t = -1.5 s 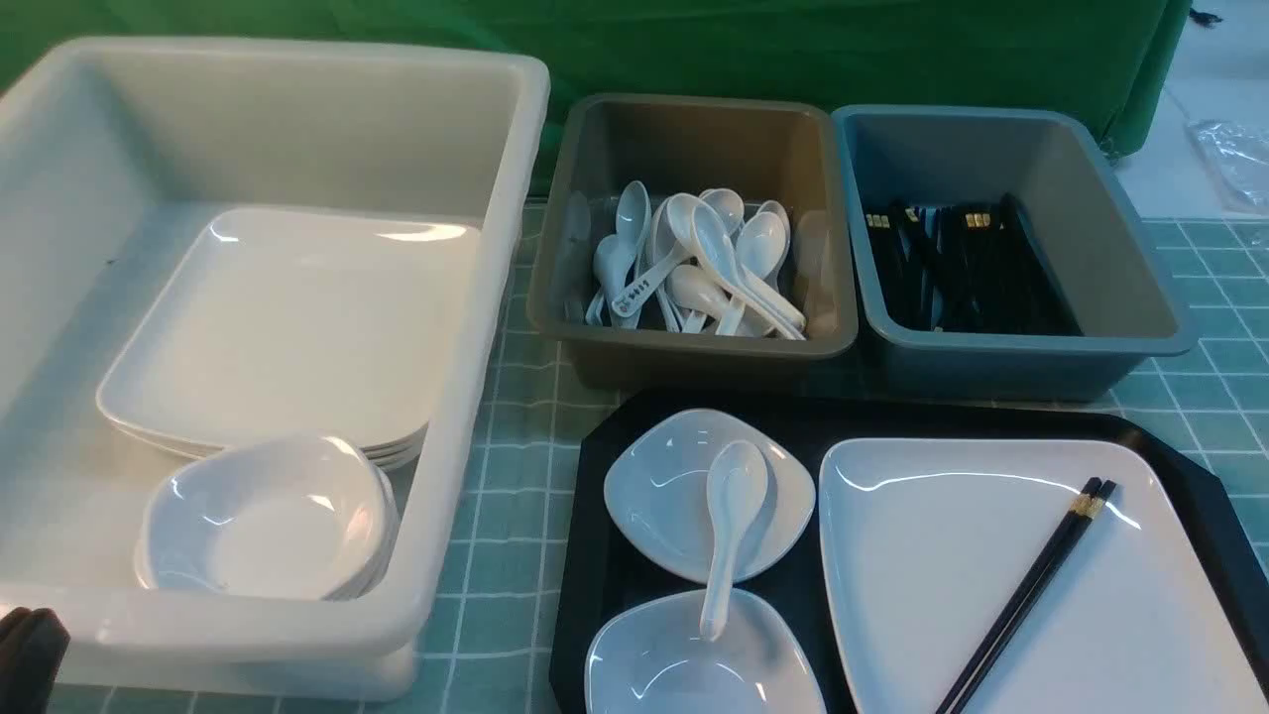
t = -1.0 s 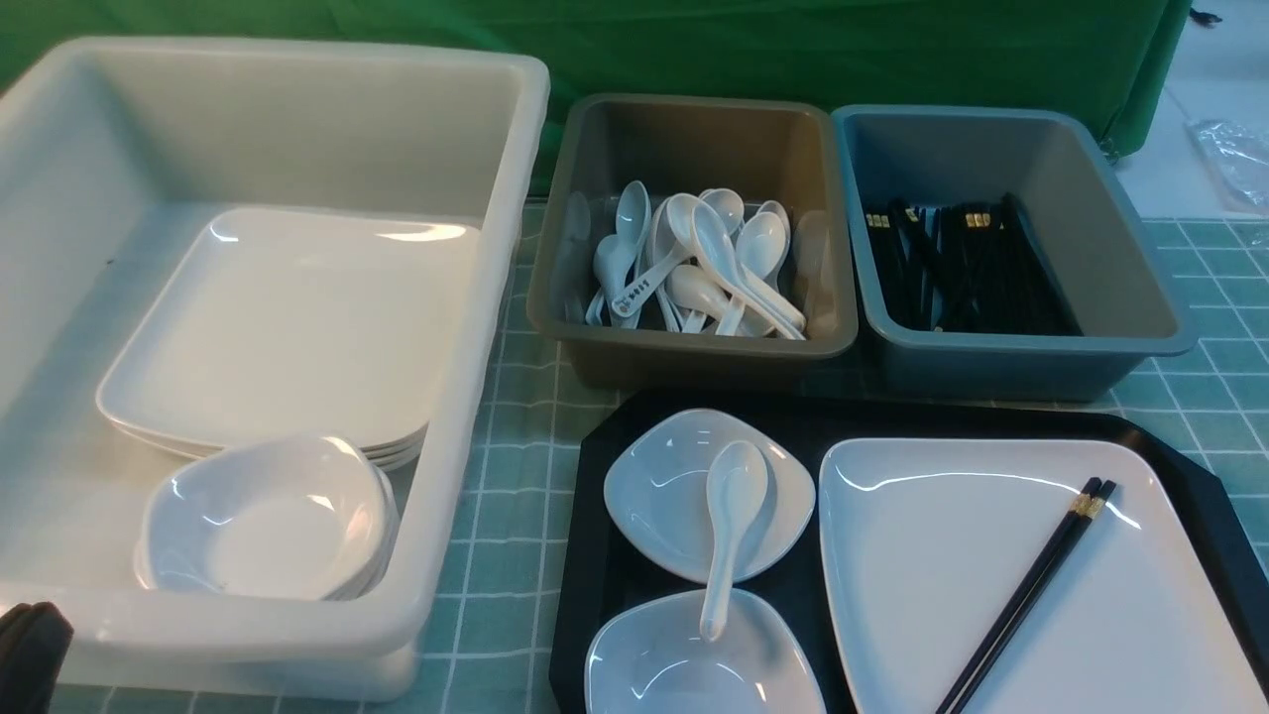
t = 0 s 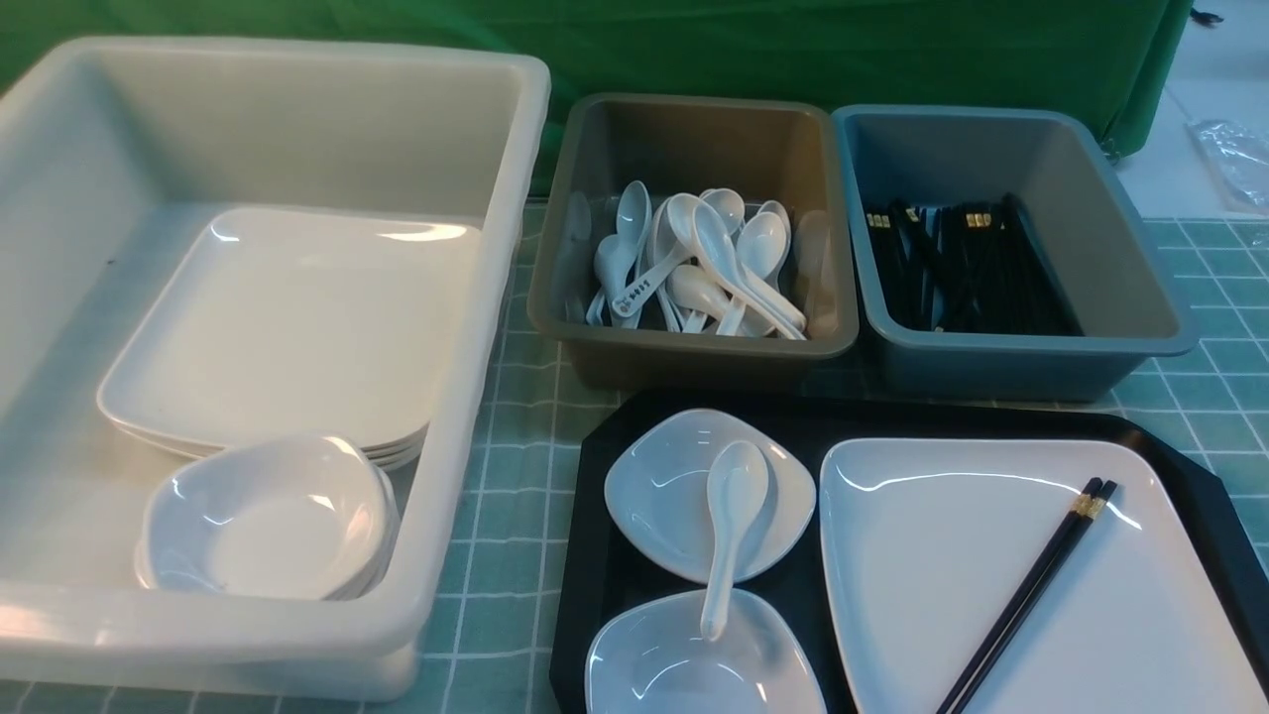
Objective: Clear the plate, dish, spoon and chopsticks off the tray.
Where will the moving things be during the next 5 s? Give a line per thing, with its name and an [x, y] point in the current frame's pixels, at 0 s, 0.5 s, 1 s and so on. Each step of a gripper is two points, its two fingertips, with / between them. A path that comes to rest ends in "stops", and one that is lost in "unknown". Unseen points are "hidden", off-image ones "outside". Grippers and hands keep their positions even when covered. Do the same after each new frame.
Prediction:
white soup spoon: [732, 532] [732, 532] [732, 532] [732, 532] [725, 546] [771, 324] [708, 259] [675, 255] stops
pair of black chopsticks: [1025, 601] [1025, 601] [1025, 601] [1025, 601] [1025, 601] [1025, 601] [1025, 601] [1025, 601] [1029, 601] [1083, 604] [1106, 375]
robot's left gripper: outside [329, 419]/[330, 419] [623, 598]/[625, 599] [704, 546]/[767, 583] [699, 551]/[734, 566] [772, 360]/[783, 365] [688, 172]/[712, 174] [623, 199]/[634, 203] [501, 326]/[502, 327] [401, 409]/[402, 409] [404, 405]/[406, 405]
robot's right gripper: outside outside [1242, 520]/[1267, 517] [1227, 501]/outside [1228, 493]/outside [1228, 479]/outside [1222, 443]/outside [1138, 463]/[1236, 475] [1056, 472]/[1142, 489] [1061, 493]/[1085, 498] [1110, 192]/[1136, 197]

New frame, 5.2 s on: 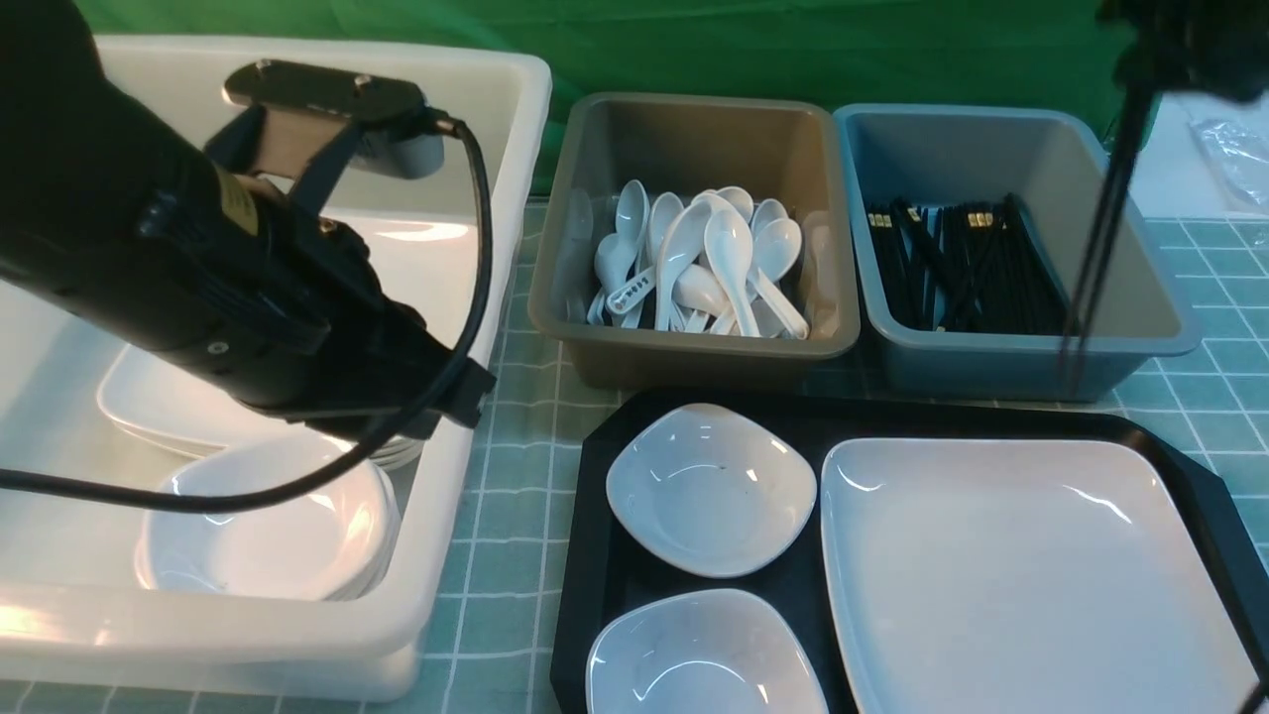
pair of black chopsticks: [1106, 222] [1035, 247] [976, 269] stops
small white dish: [704, 672] [704, 672] [704, 672] [704, 672] [704, 672] [704, 672] [712, 664] [420, 526] [199, 436] [247, 490] [266, 512]
robot's left gripper: [413, 408]/[414, 409] [428, 415]/[430, 416] [540, 458]/[541, 459] [592, 537]/[618, 555] [626, 567]/[678, 617] [636, 599]/[683, 649] [649, 609]/[653, 612] [402, 321]/[404, 321] [88, 453]/[92, 452] [74, 503]/[154, 479] [406, 387]/[415, 388]
robot's right gripper: outside [1039, 54]/[1061, 60] [1099, 78]/[1148, 80] outside outside outside outside stops

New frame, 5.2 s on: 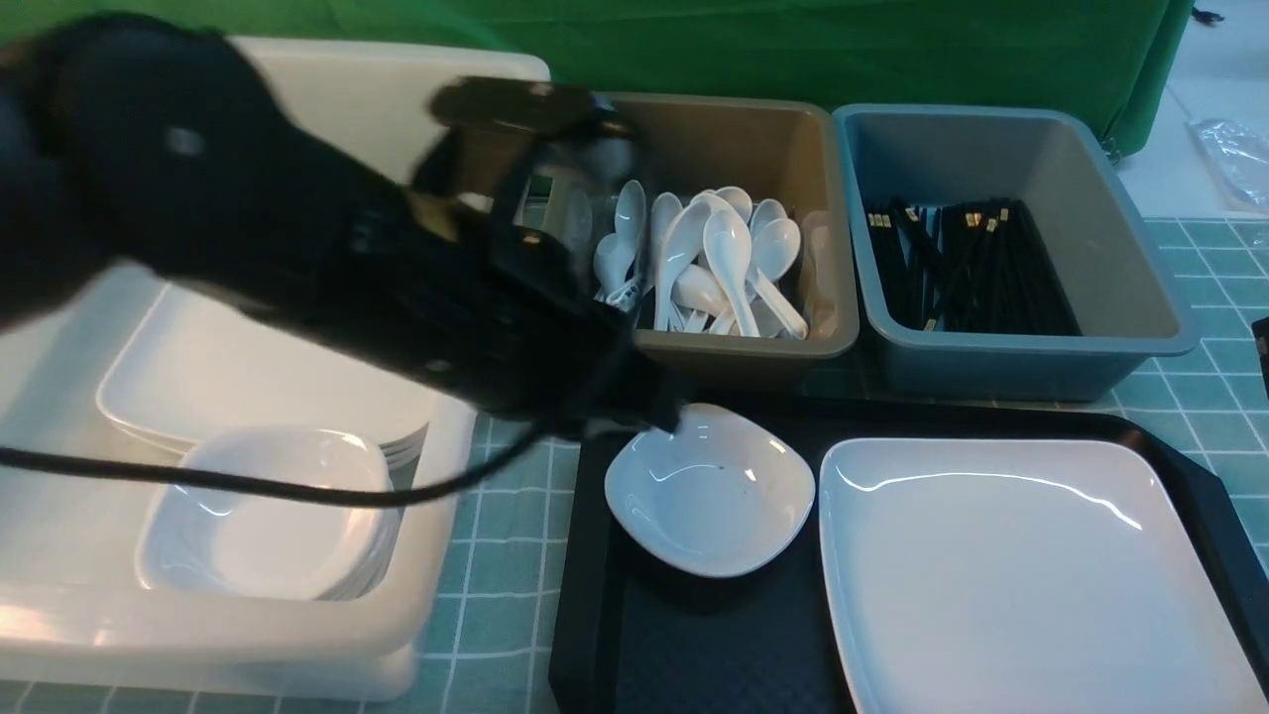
small white dish: [710, 490] [710, 490] [693, 477] [635, 459] [412, 426] [245, 422] [266, 485] [260, 502] stops
robot's left gripper: [625, 403]/[629, 405] [698, 507]/[756, 565] [695, 521]/[732, 570] [712, 512]/[723, 524] [641, 256]/[644, 259] [318, 386]/[321, 387] [333, 446]/[353, 457] [296, 345]/[374, 381] [606, 424]/[607, 424] [722, 593]/[722, 593] [800, 604]/[877, 640]
robot's right gripper: outside outside outside outside outside outside outside [1221, 496]/[1252, 493] [1236, 557]/outside [1169, 560]/[1202, 558] [1206, 462]/[1244, 459]

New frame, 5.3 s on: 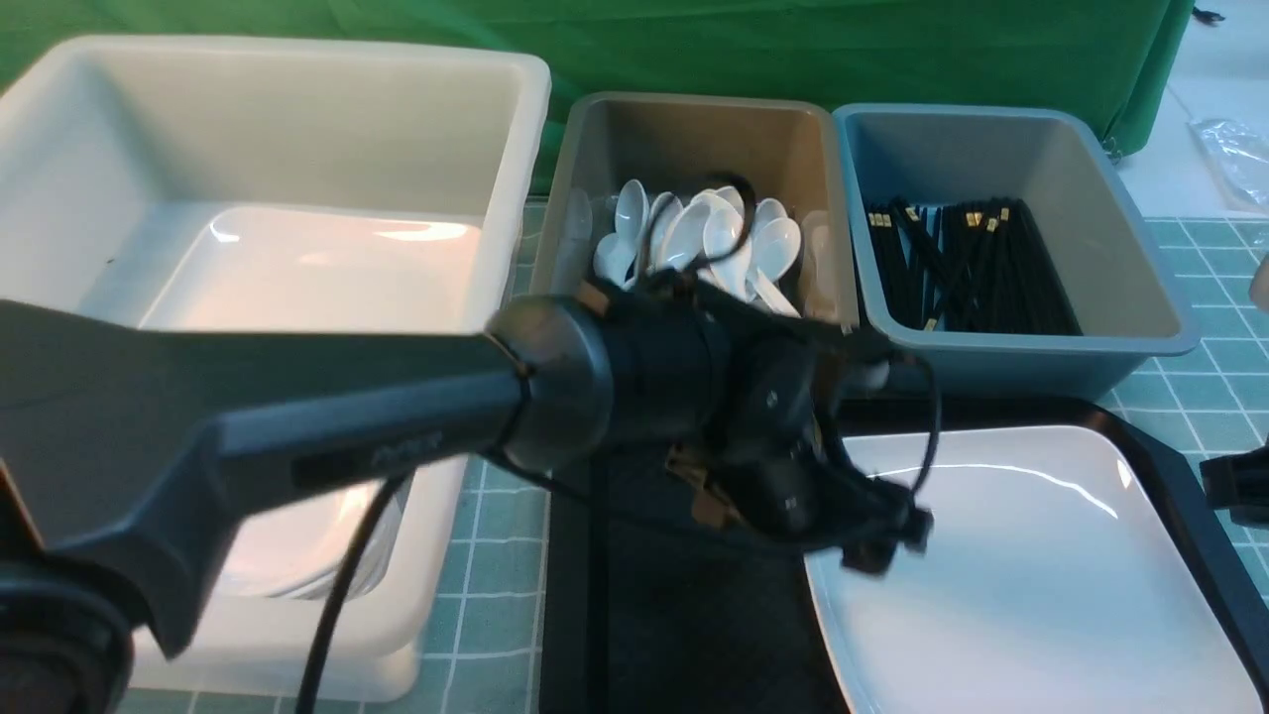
white square plate: [1021, 585] [1021, 585] [1024, 595] [1012, 594] [958, 562] [888, 544] [820, 511] [763, 418] [619, 246] [414, 99] [156, 117]
robot's left gripper: [778, 522]/[871, 556] [778, 451]/[854, 467] [813, 479]/[868, 491] [829, 491]/[847, 495] [829, 346]/[832, 348] [803, 343]/[806, 344] [673, 331]/[677, 332] [657, 208]/[661, 210] [536, 90]/[540, 90] outside outside

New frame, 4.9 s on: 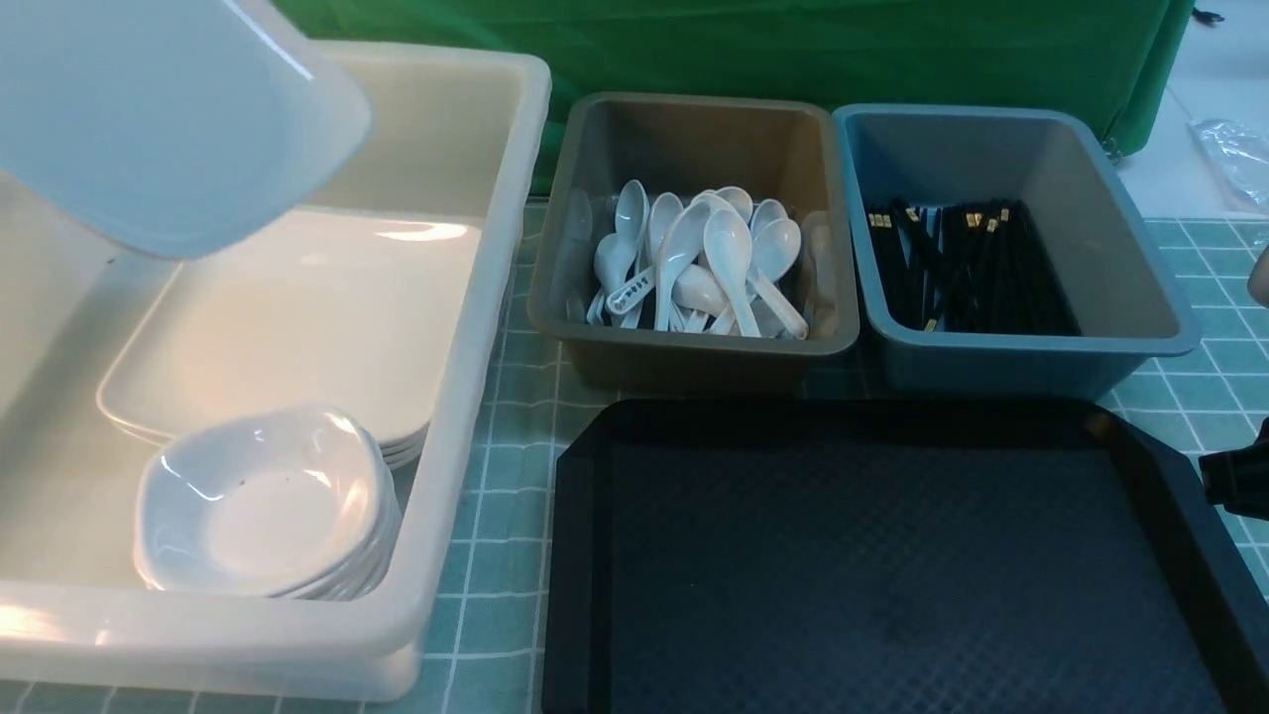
white square plate: [143, 83] [210, 254] [270, 262] [282, 295] [294, 327] stops
robot's left gripper: outside outside [79, 283]/[84, 280] [113, 384]/[164, 356] [69, 400]/[136, 377] [210, 296]/[216, 296] [309, 316]/[309, 316] [150, 522]/[152, 523] [134, 529]/[136, 530] [82, 520]/[84, 521] [19, 637]/[22, 637]
robot's right gripper: [1232, 433]/outside [1230, 426]/outside [1231, 428]/outside [1232, 431]/outside [1240, 461]/outside outside outside outside outside stops

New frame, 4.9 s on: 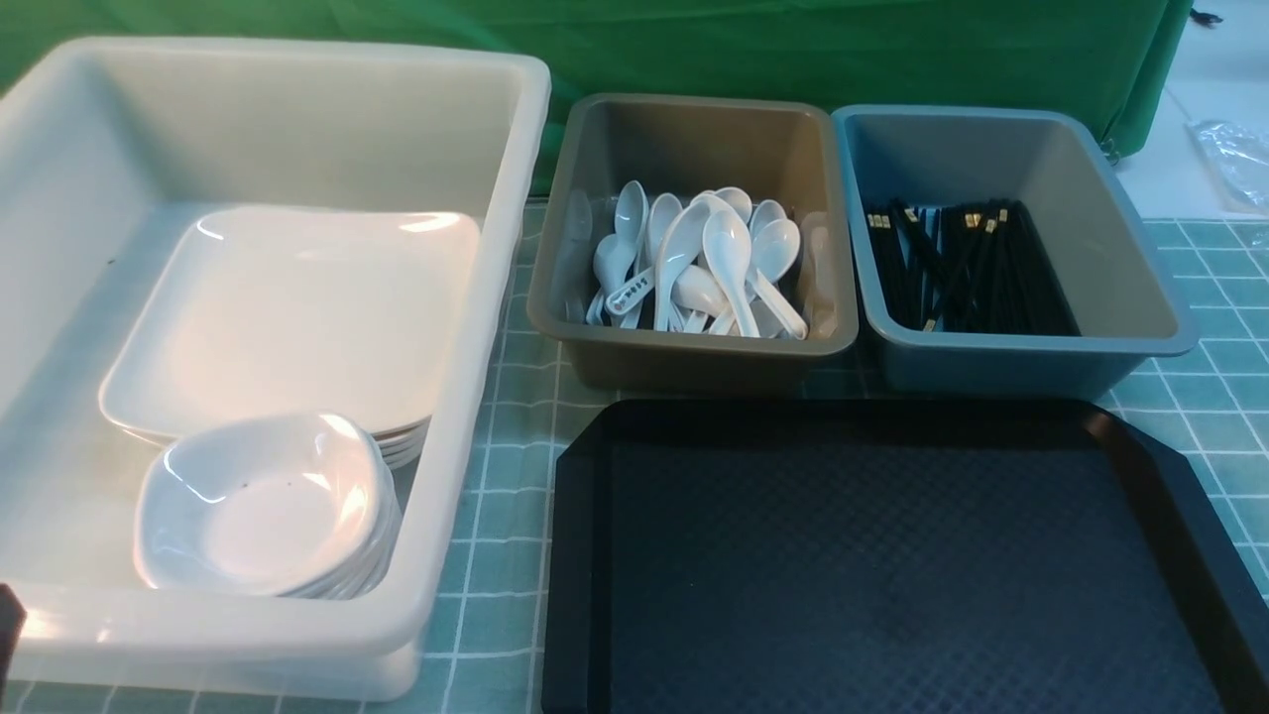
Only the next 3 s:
robot's left gripper: outside [20, 637]/[23, 637] stops

